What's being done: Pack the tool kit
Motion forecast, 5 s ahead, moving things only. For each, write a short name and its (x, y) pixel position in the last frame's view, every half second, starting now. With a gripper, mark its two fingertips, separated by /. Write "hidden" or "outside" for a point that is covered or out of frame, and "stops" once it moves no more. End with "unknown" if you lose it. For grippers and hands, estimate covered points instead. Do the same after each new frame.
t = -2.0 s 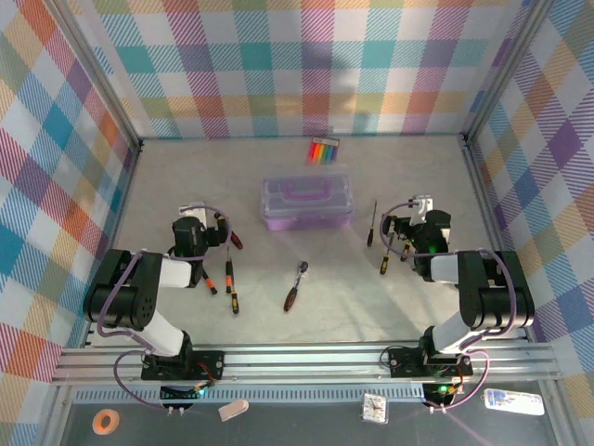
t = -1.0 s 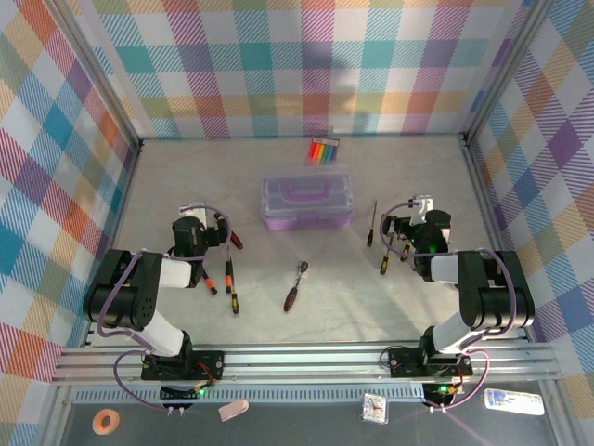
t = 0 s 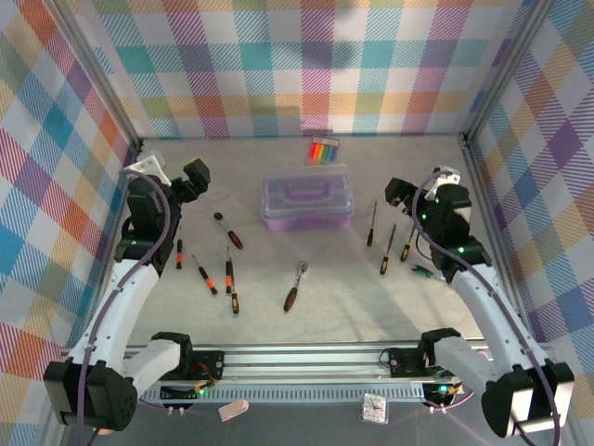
purple toolbox with clear lid: (307, 198) (307, 198) (307, 198) (307, 203) (303, 204) (297, 204) (291, 203) (291, 203) (291, 206) (291, 205) (287, 203)
robot's left gripper: (166, 175)/(197, 161) (221, 159)/(240, 150) (261, 164)/(282, 159) (271, 170)/(289, 170) (259, 192)/(279, 192) (266, 198)/(285, 196) (265, 178)/(289, 176) (264, 182)/(293, 183) (266, 194)/(292, 199) (266, 196)/(288, 199) (260, 195)/(281, 196)
robot's right gripper: (396, 181)/(426, 192) (373, 209)/(393, 220) (352, 219)/(366, 225) (347, 216)/(360, 221) (338, 202)/(351, 207) (320, 189)/(334, 194) (320, 188)/(337, 193) (329, 218)/(348, 223) (326, 218)/(343, 223) (321, 216)/(335, 224) (313, 201)/(321, 213)

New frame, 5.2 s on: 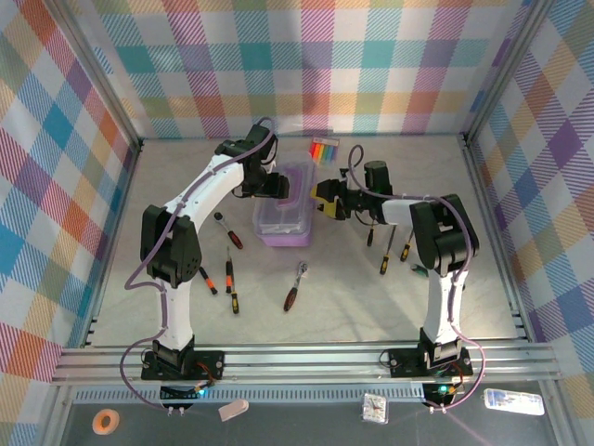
purple toolbox with clear lid: (285, 203) (285, 203) (284, 202) (287, 199) (303, 193) (320, 187) (328, 184) (325, 184) (322, 183) (317, 185) (316, 192)
robot's left gripper: (260, 195)/(281, 196) (260, 195)/(281, 196) (260, 199)/(280, 199) (262, 198)/(283, 198) (267, 193)/(287, 192) (263, 220)/(274, 222) (251, 233)/(262, 236) (252, 205)/(268, 207) (250, 206)/(267, 207) (254, 208)/(272, 208) (249, 221)/(268, 221)
robot's right gripper: (311, 195)/(318, 208) (309, 192)/(313, 205) (312, 188)/(312, 201) (315, 185)/(315, 196) (324, 175)/(323, 186) (338, 167)/(336, 175) (345, 164)/(349, 173) (323, 180)/(344, 181) (328, 183)/(351, 179) (333, 180)/(351, 177) (353, 195)/(364, 194)

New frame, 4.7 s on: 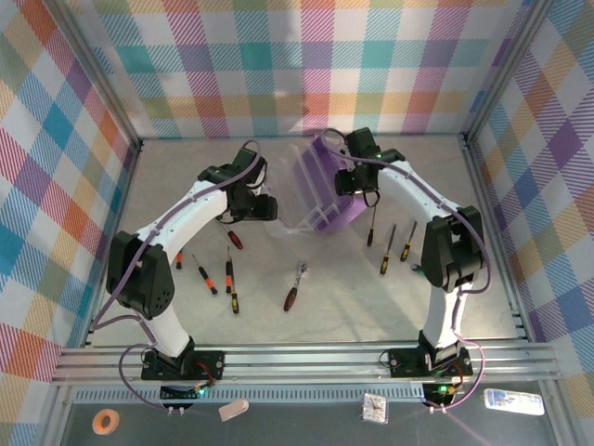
purple toolbox with clear lid: (315, 188) (317, 194) (309, 198) (297, 199) stops
ratchet with red and black handle: (295, 287) (295, 287) (295, 287) (295, 287) (295, 287) (295, 287) (296, 287) (303, 287) (321, 288) (321, 288) (331, 288)
robot's left gripper: (253, 215)/(271, 215) (246, 220)/(264, 219) (232, 217)/(251, 214) (228, 220)/(250, 216) (209, 260)/(235, 248) (208, 274)/(232, 260) (206, 279)/(229, 264) (204, 283)/(228, 267) (205, 282)/(230, 266) (208, 279)/(232, 263) (211, 276)/(235, 260)
robot's right gripper: (341, 189)/(355, 186) (359, 209)/(370, 209) (353, 224)/(364, 225) (341, 215)/(355, 216) (341, 252)/(360, 253) (293, 275)/(312, 274) (290, 283)/(306, 282) (303, 279)/(314, 279) (318, 284)/(332, 280) (313, 294)/(328, 291) (325, 294)/(330, 293)

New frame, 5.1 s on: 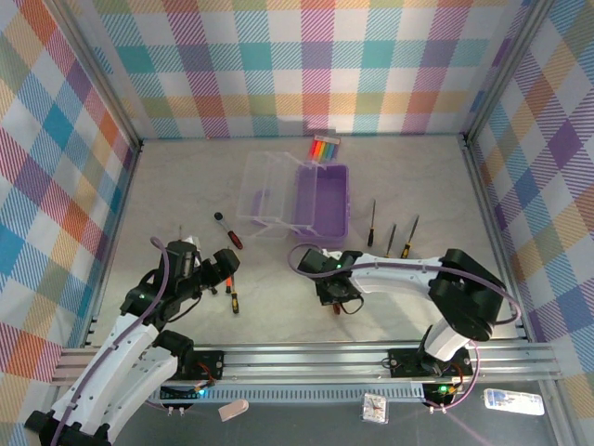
ratchet with red and black handle: (333, 288) (338, 277) (344, 216) (330, 203) (324, 198) (319, 203) (315, 209) stops
robot's left gripper: (211, 276)/(235, 260) (213, 275)/(237, 259) (216, 274)/(240, 258) (218, 269)/(241, 255) (217, 271)/(241, 256) (215, 270)/(239, 256) (232, 267)/(255, 256) (279, 271)/(303, 269) (278, 262)/(304, 261) (274, 262)/(301, 260) (266, 259)/(295, 260)
robot's right gripper: (331, 294)/(336, 293) (335, 280)/(340, 279) (342, 221)/(347, 221) (322, 200)/(326, 201) (319, 205)/(323, 207) (317, 204)/(323, 207) (354, 208)/(365, 210) (425, 260)/(442, 279) (436, 270)/(451, 296) (439, 264)/(450, 281) (434, 255)/(447, 270)

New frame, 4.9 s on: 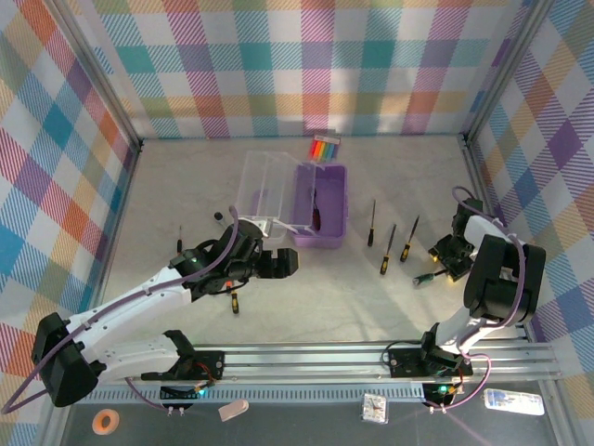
ratchet with green and black handle: (440, 273) (437, 269) (432, 267) (426, 265) (419, 260) (397, 235) (344, 207) (326, 205) stops
robot's left gripper: (267, 260)/(295, 260) (264, 263)/(292, 264) (259, 259)/(287, 260) (258, 260)/(287, 261) (255, 260)/(283, 261) (249, 261)/(278, 260) (229, 263)/(260, 258) (216, 269)/(247, 261) (217, 269)/(248, 262) (218, 263)/(249, 254) (218, 236)/(247, 222)
robot's right gripper: (436, 260)/(449, 274) (432, 257)/(441, 266) (426, 256)/(435, 264) (428, 259)/(431, 262) (423, 255)/(425, 257) (402, 230)/(404, 231) (341, 194)/(343, 194) (323, 195)/(325, 196) (319, 193)/(326, 195) (330, 187)/(337, 188) (340, 208)/(352, 209)

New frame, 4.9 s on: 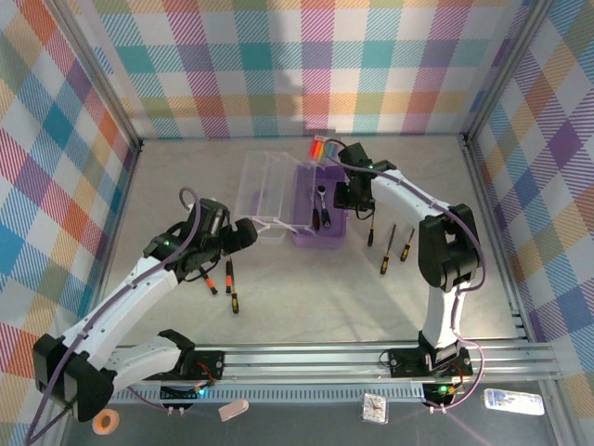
ratchet with red and black handle: hidden (229, 231) (229, 231) (228, 232) (226, 236) (222, 237) (219, 230) (222, 230) (226, 237) (241, 230) (303, 201)
robot's left gripper: (218, 244)/(248, 231) (203, 227)/(226, 208) (210, 220)/(223, 209) (218, 229)/(227, 222) (220, 228)/(222, 226) (217, 231)/(218, 230) (213, 219)/(214, 218) (216, 221)/(217, 220) (219, 225)/(220, 225) (193, 226)/(215, 207) (192, 235)/(215, 216)
robot's right gripper: (340, 204)/(352, 205) (348, 213)/(357, 214) (348, 196)/(362, 198) (359, 223)/(373, 226) (361, 223)/(375, 227) (350, 225)/(363, 227) (308, 243)/(321, 240) (234, 249)/(250, 241) (226, 248)/(232, 246) (243, 249)/(246, 248) (303, 205)/(306, 205)

